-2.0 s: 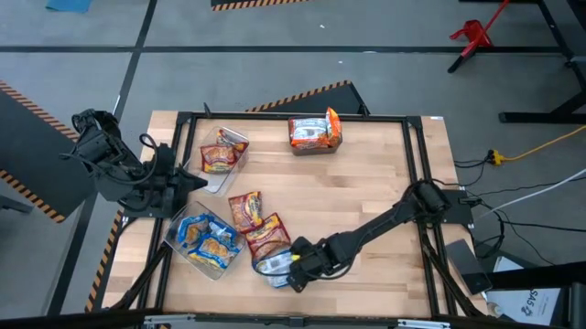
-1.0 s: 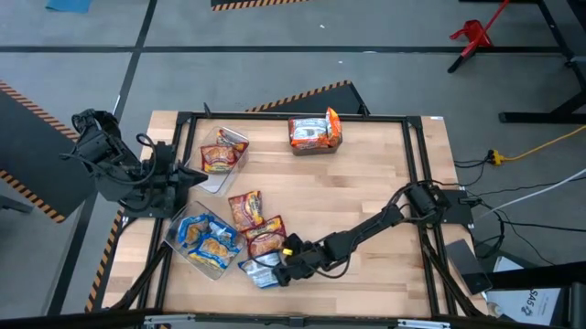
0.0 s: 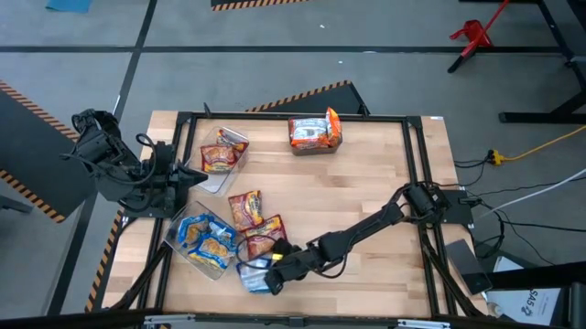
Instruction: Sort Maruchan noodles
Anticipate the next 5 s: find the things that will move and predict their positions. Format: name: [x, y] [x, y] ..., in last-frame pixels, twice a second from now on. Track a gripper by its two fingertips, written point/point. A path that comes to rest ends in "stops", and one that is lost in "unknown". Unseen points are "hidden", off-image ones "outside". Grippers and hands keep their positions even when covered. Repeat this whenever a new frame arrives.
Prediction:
blue noodle packet: [258, 275] [269, 280] [267, 279] [267, 275] [271, 269] [276, 258] stops
robot's right gripper: [266, 275]/[266, 275] [251, 265]/[251, 265] [268, 286]/[272, 273] [265, 307]/[265, 285] [274, 290]/[273, 271] [273, 284]/[275, 263] [301, 270]/[314, 255] [305, 261]/[318, 245] [336, 229]/[350, 214] [349, 202]/[361, 196] [303, 244]/[312, 237]

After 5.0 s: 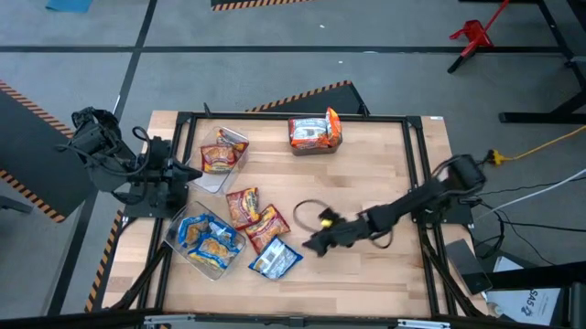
blue noodle packet: [276, 258] [274, 258] [273, 259] [270, 261] [262, 265] [228, 241] [201, 221] [201, 220] [201, 219] [201, 219] [197, 225]
robot's left gripper: [203, 175]/[203, 175] [203, 175]/[203, 175] [203, 175]/[203, 175] [203, 175]/[203, 175] [203, 175]/[203, 175] [203, 175]/[203, 175] [203, 175]/[203, 175] [203, 175]/[203, 175] [203, 173]/[203, 173] [212, 188]/[212, 188] [211, 212]/[211, 212]
robot's right gripper: [303, 244]/[312, 237] [280, 260]/[289, 248] [282, 259]/[288, 252] [282, 260]/[282, 260] [272, 260]/[272, 260] [243, 232]/[243, 232] [213, 219]/[213, 219] [211, 218]/[214, 213] [210, 226]/[213, 217] [240, 238]/[240, 233] [277, 221]/[278, 216]

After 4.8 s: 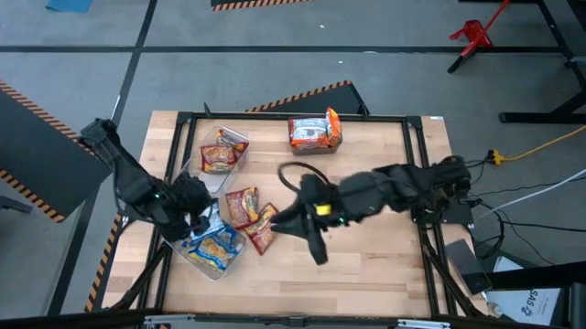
blue noodle packet: [201, 219] [190, 234] stops
red noodle packet: [266, 228] [266, 228] [266, 228] [266, 228] [266, 228] [265, 228] [266, 231] [267, 239] [230, 199] [211, 174] [213, 169]
robot's left gripper: [216, 201]/[216, 201] [196, 232]/[196, 232] [202, 233]/[202, 233] [212, 222]/[212, 222] [213, 218]/[213, 218] [213, 216]/[213, 216] [213, 215]/[213, 215] [212, 212]/[212, 212] [207, 183]/[207, 183] [205, 170]/[205, 170] [204, 169]/[204, 169]
robot's right gripper: [268, 224]/[268, 219] [283, 220]/[284, 215] [290, 219]/[295, 209] [282, 231]/[285, 206] [278, 235]/[277, 212] [280, 233]/[279, 213] [282, 229]/[282, 228] [279, 229]/[279, 229] [249, 181]/[249, 181] [223, 162]/[223, 162] [228, 161]/[230, 157]

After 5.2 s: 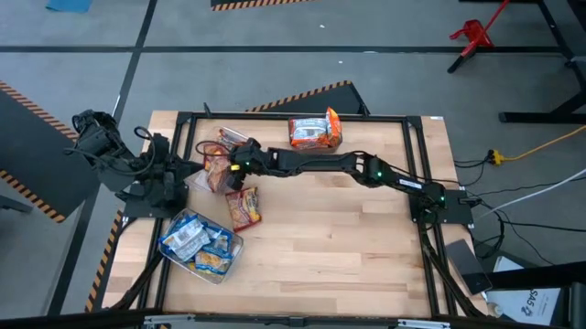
red noodle packet: [243, 208] [243, 208] [243, 208] [243, 208] [244, 206] [248, 207] [244, 210] [219, 185] [208, 176] stops
robot's right gripper: [226, 166]/[230, 159] [244, 180]/[246, 166] [250, 234]/[246, 220] [252, 233]/[246, 215] [253, 221]/[249, 205] [255, 218]/[255, 217] [249, 201]/[249, 201] [226, 168]/[226, 168] [211, 162]/[211, 162] [220, 169]/[220, 169] [224, 173]/[224, 163]

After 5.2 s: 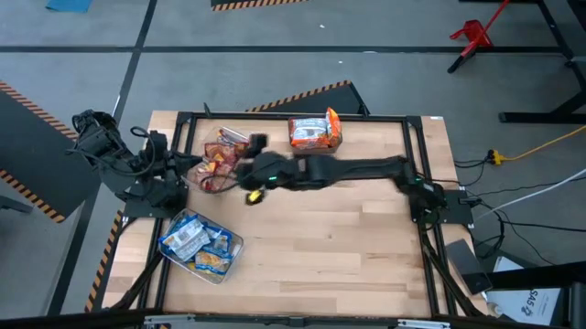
robot's left gripper: [203, 160]/[203, 160] [202, 158]/[202, 158] [175, 137]/[175, 137] [188, 170]/[188, 170] [198, 219]/[198, 219] [209, 225]/[209, 225] [215, 227]/[215, 227] [191, 242]/[191, 242] [206, 237]/[206, 237] stops
robot's right gripper: [231, 169]/[232, 155] [330, 120]/[341, 105] [401, 116]/[411, 106] [388, 155]/[388, 150] [387, 166]/[385, 160] [372, 179]/[373, 172] [367, 188]/[368, 179] [372, 181]/[373, 172] [369, 189]/[370, 180] stops

